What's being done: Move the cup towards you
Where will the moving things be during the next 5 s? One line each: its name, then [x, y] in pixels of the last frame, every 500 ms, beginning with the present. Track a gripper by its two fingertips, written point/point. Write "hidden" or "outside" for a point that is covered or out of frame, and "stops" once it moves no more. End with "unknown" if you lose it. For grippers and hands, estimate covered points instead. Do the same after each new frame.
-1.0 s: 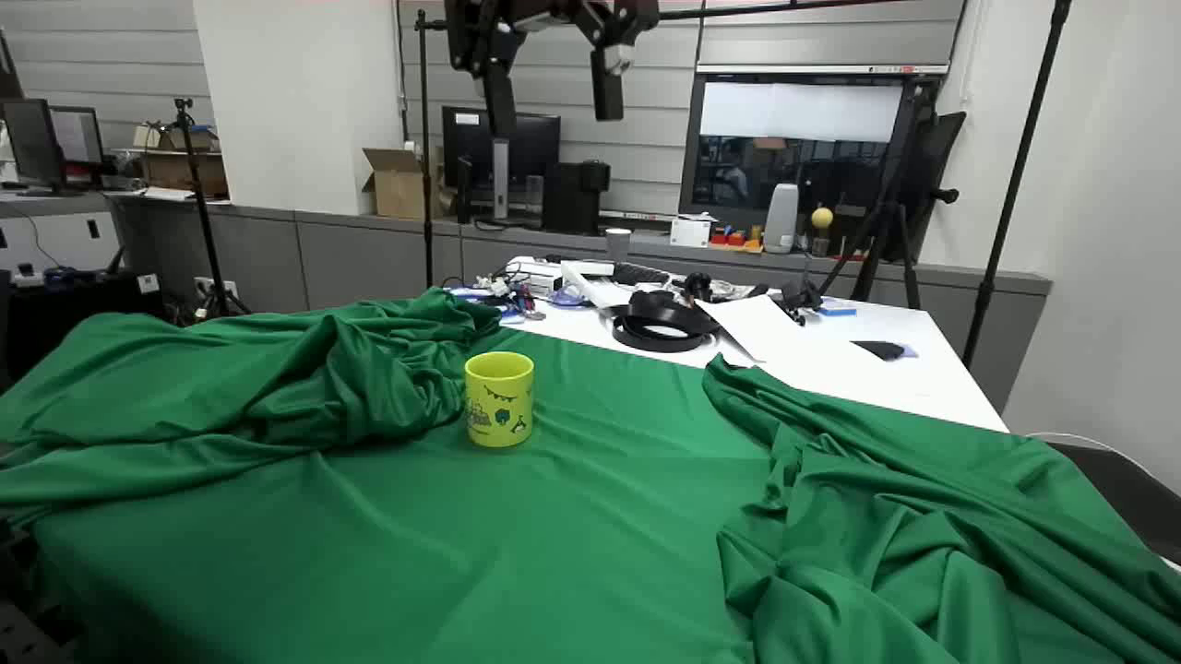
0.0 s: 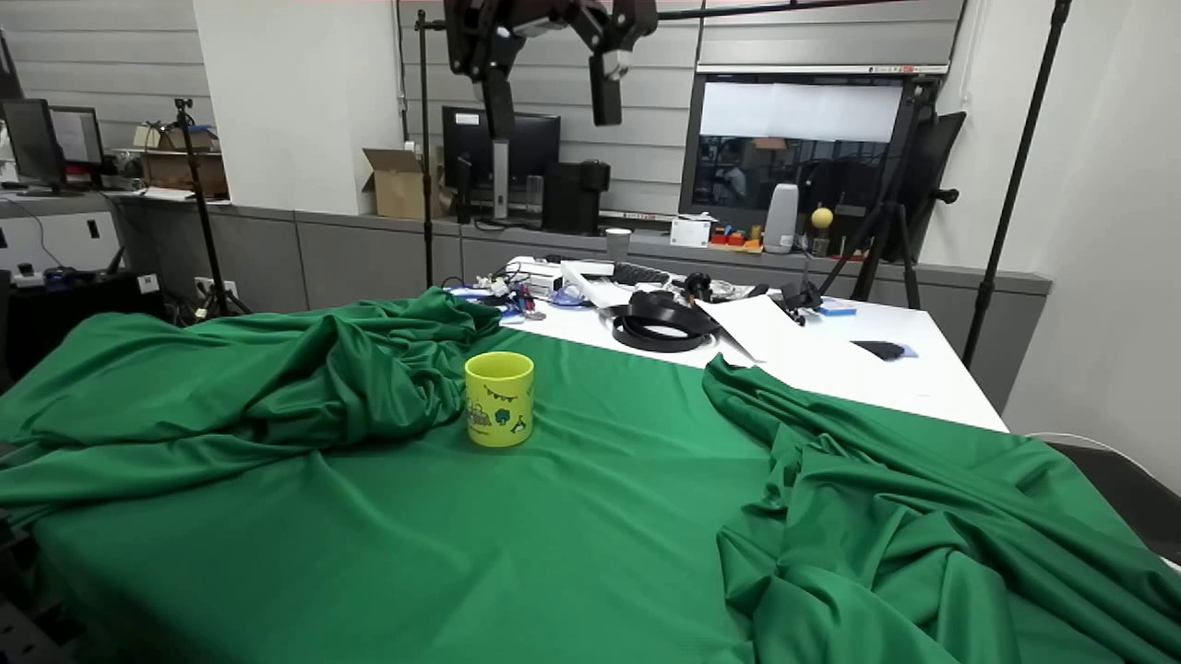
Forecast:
yellow-green patterned cup: [498, 400] [498, 400] [498, 400] [498, 400] [498, 400] [498, 400] [499, 400] [501, 399] [508, 385] [509, 400] [498, 444]
black robot gripper: [502, 138]/[607, 125] [498, 201]/[587, 196] [494, 263]/[567, 268] [491, 323]/[548, 336] [488, 348]/[542, 366] [496, 373]/[540, 393] [510, 387]/[534, 402] [517, 392]/[523, 397] [526, 378]/[533, 384] [527, 394]/[533, 402] [519, 444]/[524, 452]

